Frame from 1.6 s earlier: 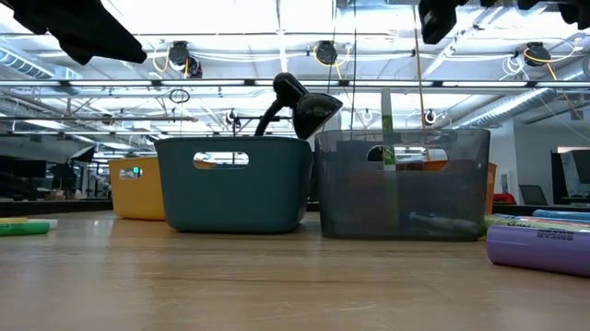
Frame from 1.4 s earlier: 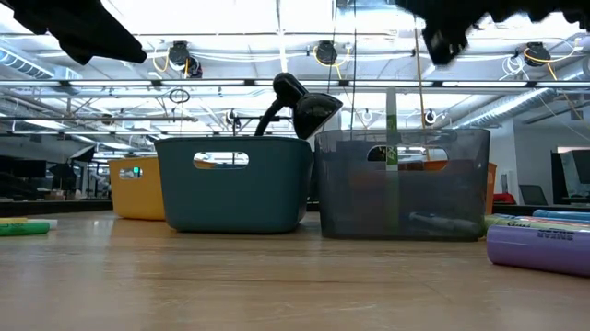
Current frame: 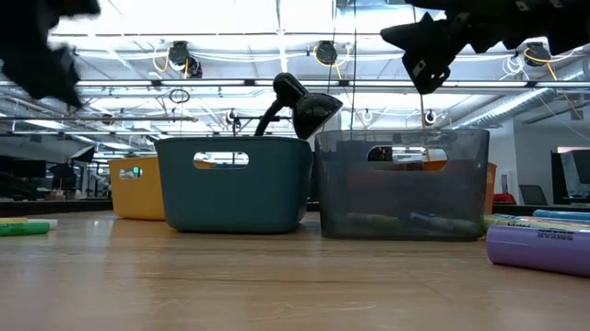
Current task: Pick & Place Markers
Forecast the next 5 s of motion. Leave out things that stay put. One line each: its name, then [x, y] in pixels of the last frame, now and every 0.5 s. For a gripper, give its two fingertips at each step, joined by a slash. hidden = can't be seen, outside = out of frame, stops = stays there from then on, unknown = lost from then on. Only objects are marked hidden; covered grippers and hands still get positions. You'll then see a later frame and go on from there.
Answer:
lime highlighter with clear cap: [383, 222] [386, 222] [389, 222] [389, 222] [389, 222] [389, 222] [389, 222] [398, 222] stops
lime highlighter with clear cap: [20, 224] [17, 224] [14, 224] [17, 216] [114, 44] [256, 2] [337, 153] [348, 223] [345, 223] stops
robot's left gripper: [82, 108]/[73, 96] outside outside outside [137, 36]/[135, 34] outside outside outside [71, 105]/[70, 104] outside outside
robot's right gripper: [394, 11]/[378, 42] [394, 12]/[378, 42] [394, 12]/[378, 42] [394, 13]/[378, 43] [385, 23]/[372, 49] [344, 16]/[338, 34] outside/[337, 18] outside/[348, 17] outside outside outside

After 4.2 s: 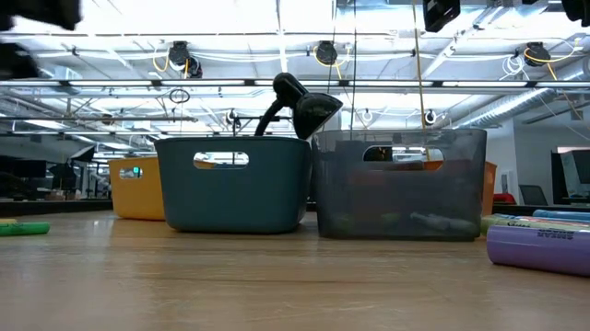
yellow highlighter: [5, 222] [3, 222] [2, 222] [1, 222] [1, 222] hidden hidden [72, 87] hidden hidden hidden
robot's left gripper: outside outside outside outside outside outside outside [88, 113]/[87, 110] [250, 41]/[252, 37] [269, 138]/[273, 136] [255, 150]/[266, 144]
robot's right gripper: outside outside outside outside/[436, 16] outside/[440, 14] stops

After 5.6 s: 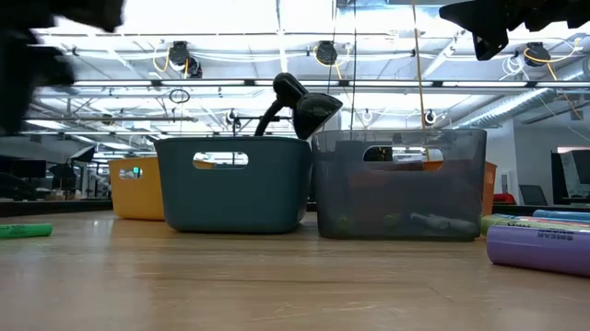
green highlighter: [18, 231] [18, 231] [17, 230] [20, 229] [44, 202] [312, 255] [385, 265] [366, 256] [358, 253] [364, 254] [309, 159]
robot's left gripper: [14, 137]/outside outside outside outside outside [71, 78]/[71, 78] outside [285, 145]/[244, 147] [333, 258]/[311, 278] [287, 308]/[276, 323] [279, 285]/[274, 288]

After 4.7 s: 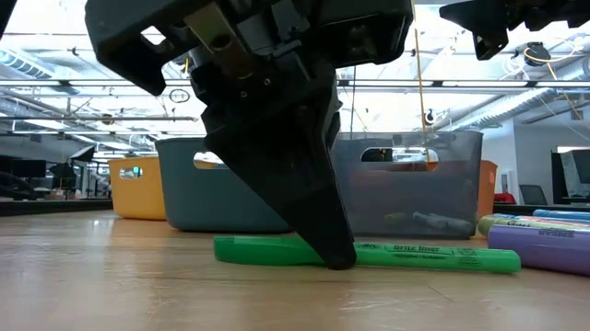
green highlighter: [367, 255] [270, 96] [215, 31] [223, 110] [228, 157] hidden hidden hidden hidden hidden hidden
robot's left gripper: [282, 314]/[279, 318] [264, 198]/[259, 197] outside [260, 77]/[263, 76] [260, 166]/[263, 165] [259, 170]/[262, 169] [263, 168]/[266, 167] [252, 162]/[261, 160] [94, 124]/[82, 101] outside outside
robot's right gripper: outside/[440, 15] outside/[440, 14] outside/[440, 15] outside/[440, 14] outside/[440, 15] outside/[440, 15] outside/[440, 15] outside/[440, 15] outside/[440, 17] outside/[440, 14] outside

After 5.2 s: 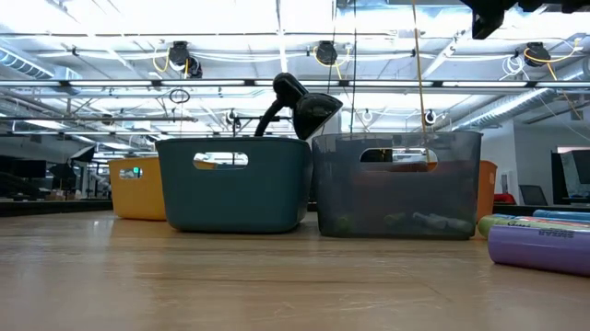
yellow highlighter: hidden hidden hidden [3, 127] [61, 33] [192, 41] [241, 85] [236, 146] [230, 171] [230, 171] hidden
robot's left gripper: outside outside outside outside [51, 45]/[52, 38] [216, 38]/[219, 34] [252, 84]/[255, 82] [258, 154]/[263, 152] [258, 165]/[261, 164] stops

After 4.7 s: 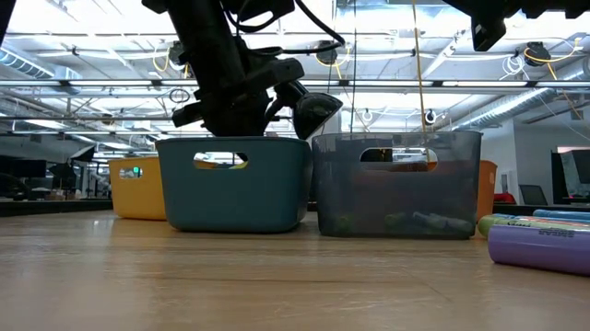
robot's left gripper: [257, 165]/[261, 164] [253, 166]/[265, 163] [187, 124]/[185, 100] outside [92, 3]/outside [81, 32]/[23, 1] [111, 62]/[71, 40] [112, 63]/[75, 43] stops
robot's right gripper: outside outside outside/[438, 3] outside/[442, 1] outside outside outside [453, 12]/[438, 28] outside/[429, 13] outside outside

